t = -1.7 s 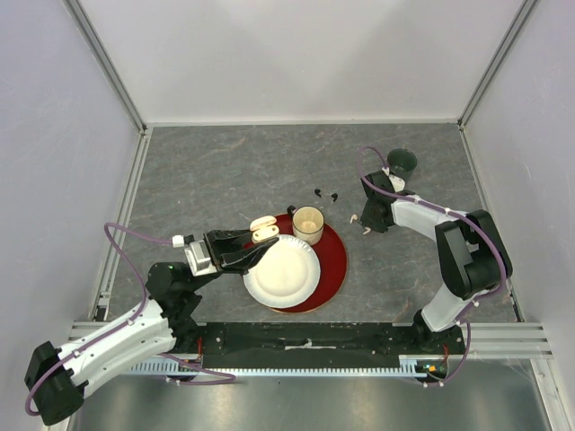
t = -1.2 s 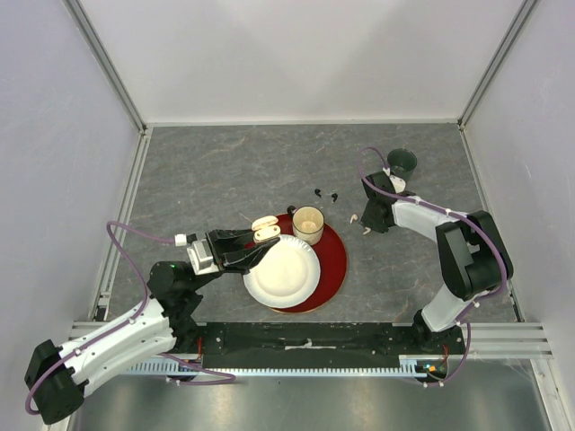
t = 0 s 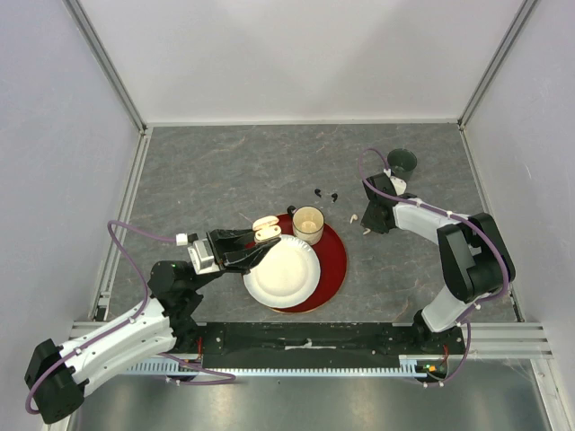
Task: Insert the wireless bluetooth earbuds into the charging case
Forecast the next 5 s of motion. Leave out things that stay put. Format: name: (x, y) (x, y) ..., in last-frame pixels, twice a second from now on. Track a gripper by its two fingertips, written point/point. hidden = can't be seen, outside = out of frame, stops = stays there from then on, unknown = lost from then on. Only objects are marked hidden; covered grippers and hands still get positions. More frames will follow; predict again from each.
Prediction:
cream earbud charging case: (267, 229) (266, 228) (266, 227) (264, 224) (263, 221) (261, 221) (259, 221) (264, 220) (270, 218) (270, 216) (268, 212)
cream wireless earbud: (367, 231) hidden hidden hidden hidden hidden hidden hidden (319, 174) hidden hidden
robot's left gripper: (276, 227)/(280, 237) (276, 227)/(280, 237) (276, 226)/(280, 235) (277, 223)/(282, 231) (272, 219)/(277, 228) (270, 219)/(275, 227) (268, 220)/(273, 229) (272, 220)/(277, 228) (276, 218)/(281, 226) (281, 215)/(286, 223) (279, 210)/(284, 218)
robot's right gripper: (366, 227)/(372, 229) (367, 228)/(371, 229) (358, 205)/(363, 206) (364, 180)/(368, 180) (357, 165)/(362, 164) (348, 164)/(353, 164) (338, 176)/(343, 175) (330, 173)/(336, 171) (319, 172)/(324, 171) (308, 175)/(313, 172) (304, 184)/(309, 182)

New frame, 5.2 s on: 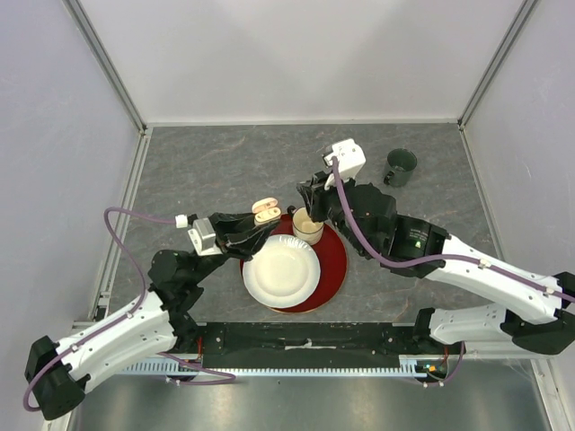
cream wireless earbud: hidden hidden hidden hidden hidden hidden hidden (284, 205) hidden hidden (382, 248)
robot's right gripper: (300, 184)/(305, 182) (277, 200)/(282, 197) (280, 197)/(286, 194) (283, 190)/(289, 187) (279, 193)/(284, 190) (280, 203)/(285, 200) (277, 202)/(282, 199) (278, 206)/(283, 203) (309, 185)/(314, 183) (386, 235)/(390, 236) (381, 244)/(385, 245)

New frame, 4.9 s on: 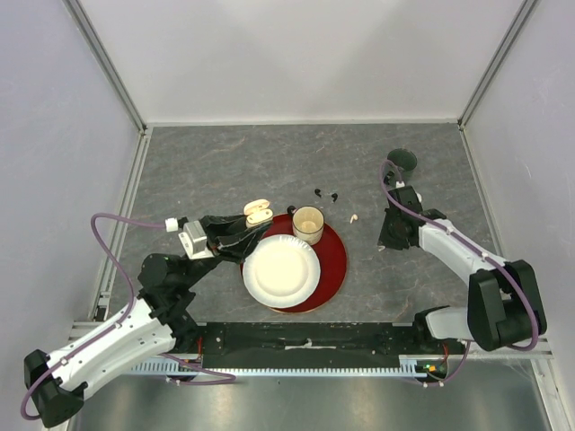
cream wireless earbud: (382, 248) (382, 250) (380, 251) (380, 250) (381, 250) (382, 252) (383, 253) (384, 253) hidden (338, 181) (303, 195)
robot's right gripper: (381, 243)/(385, 245) (381, 245)/(385, 246) (376, 245)/(385, 247) (380, 244)/(387, 246) (380, 246)/(389, 250) (380, 247)/(388, 250) (380, 248)/(387, 250) (382, 248)/(387, 250) (366, 224)/(371, 225) (342, 181)/(347, 180) (289, 202)/(294, 199)

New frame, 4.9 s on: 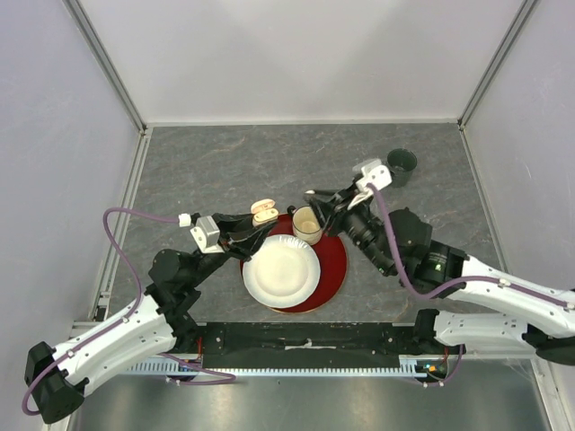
cream wireless earbud: (310, 192) (286, 202) (268, 208) (267, 208) (266, 208) (267, 210) (267, 211) (268, 214) (268, 216) (268, 219) (267, 221)
robot's right gripper: (307, 192)/(312, 190) (277, 203)/(282, 200) (270, 206)/(275, 202) (269, 205)/(274, 202) (268, 206)/(273, 203) (268, 208)/(273, 205) (269, 210)/(274, 206) (268, 214)/(273, 210) stops

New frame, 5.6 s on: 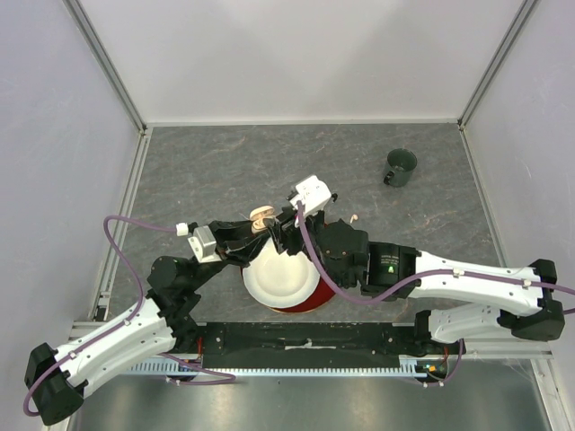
cream earbud charging case: (263, 219) (261, 219) (258, 219) (252, 221) (251, 223) (252, 223) stops
robot's right gripper: (264, 219)/(281, 208) (262, 204)/(290, 189) (317, 159)/(349, 163) (358, 192)/(381, 207) (356, 205)/(372, 218) (353, 212)/(364, 222) (352, 210)/(362, 220) stops

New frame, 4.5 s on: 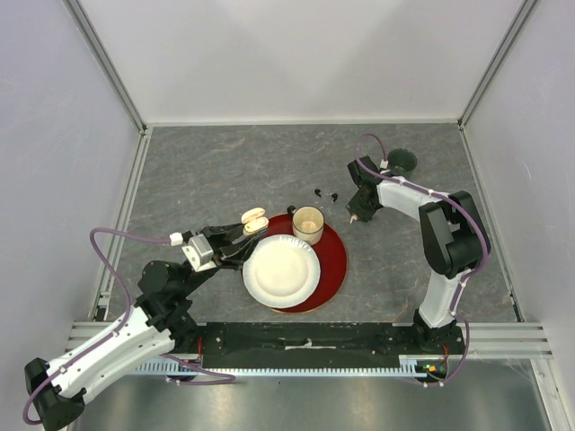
cream earbud charging case: (255, 221) (255, 221) (253, 221) (254, 221) (257, 220) (260, 218) (261, 214) stops
cream wireless earbud: (354, 218) (354, 218) (354, 218) (354, 219) (353, 208) (354, 178) (329, 178) (301, 188) (280, 202) (264, 211) (262, 213)
robot's left gripper: (262, 219)/(268, 227) (262, 219)/(268, 227) (261, 219)/(267, 227) (262, 219)/(267, 227) (263, 219)/(269, 227) (267, 217)/(273, 225) (266, 212)/(271, 220) (270, 211)/(275, 219) stops
robot's right gripper: (354, 214)/(360, 219) (353, 214)/(360, 219) (354, 214)/(360, 219) (355, 216)/(359, 219) (355, 217)/(358, 219) (360, 172)/(363, 174) (342, 163)/(344, 163) (298, 188)/(300, 186) (269, 209)/(271, 206) (266, 205)/(268, 202) (263, 206)/(266, 203)

